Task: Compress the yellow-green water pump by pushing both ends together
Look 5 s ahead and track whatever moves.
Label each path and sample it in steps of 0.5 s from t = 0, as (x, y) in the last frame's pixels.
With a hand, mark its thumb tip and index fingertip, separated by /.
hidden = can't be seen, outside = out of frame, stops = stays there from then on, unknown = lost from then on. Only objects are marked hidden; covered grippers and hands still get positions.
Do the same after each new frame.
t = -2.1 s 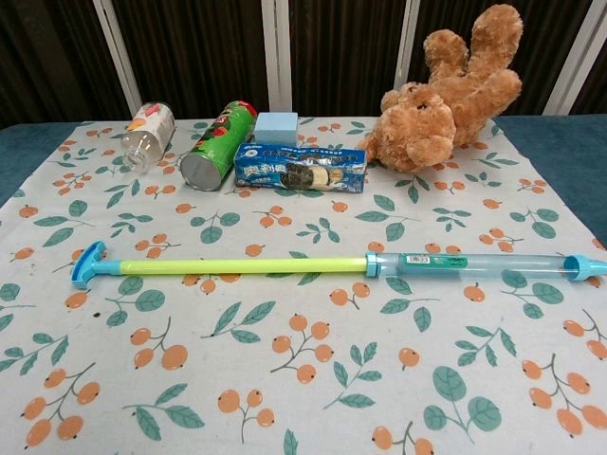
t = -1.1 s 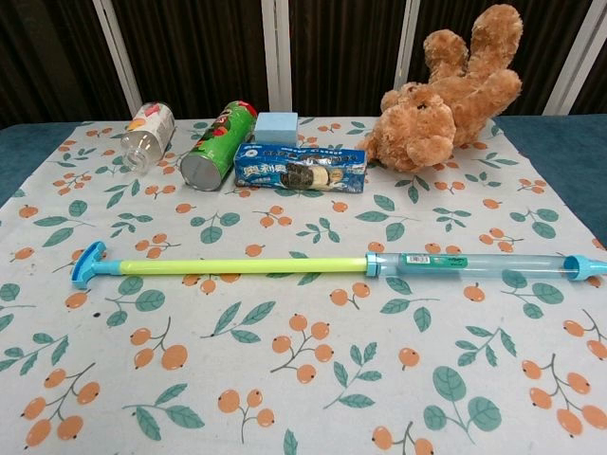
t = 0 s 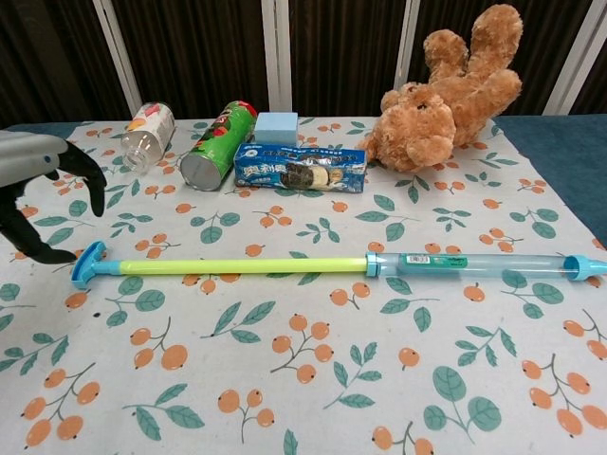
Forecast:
left robot hand: (74, 257)/(99, 214) (97, 257)/(112, 223) (105, 272)/(115, 243) (121, 277)/(127, 256) (120, 281)/(123, 265) (113, 275)/(115, 259) (110, 264)/(113, 247) (105, 260)/(108, 243) (105, 260)/(108, 243) (102, 258)/(105, 241) (99, 258)/(102, 241)
right robot hand: outside outside outside outside outside outside outside (598, 274)/(556, 184) (590, 297)/(550, 221) (589, 303)/(563, 261) (582, 309)/(565, 276)

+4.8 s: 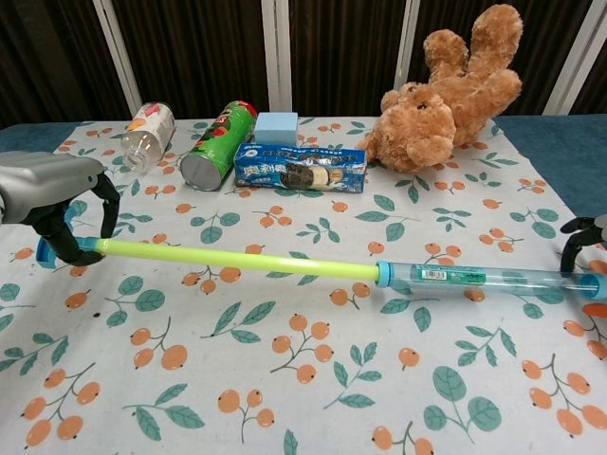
yellow-green and blue water pump: (338, 269) (335, 272) (334, 270) (326, 264) (327, 260) (323, 252) (309, 245) (302, 246) (286, 244) (283, 241) (287, 228)
left robot hand: (101, 257)/(104, 240) (96, 260)/(100, 243) (98, 260)/(101, 243) (104, 256)/(109, 238) (132, 262)/(136, 243) (151, 260)/(156, 241) (159, 252)/(164, 232) (166, 256)/(170, 236) (177, 257)/(182, 232) (156, 261)/(181, 201) (47, 244)/(94, 130)
right robot hand: (584, 309)/(565, 275) (579, 308)/(564, 279) (570, 299)/(562, 278) (554, 294)/(545, 272) (531, 283)/(521, 261) (497, 268)/(490, 246) (457, 264)/(451, 241) (439, 266)/(432, 242) (430, 266)/(424, 242) (454, 253)/(428, 186) (534, 236)/(502, 138)

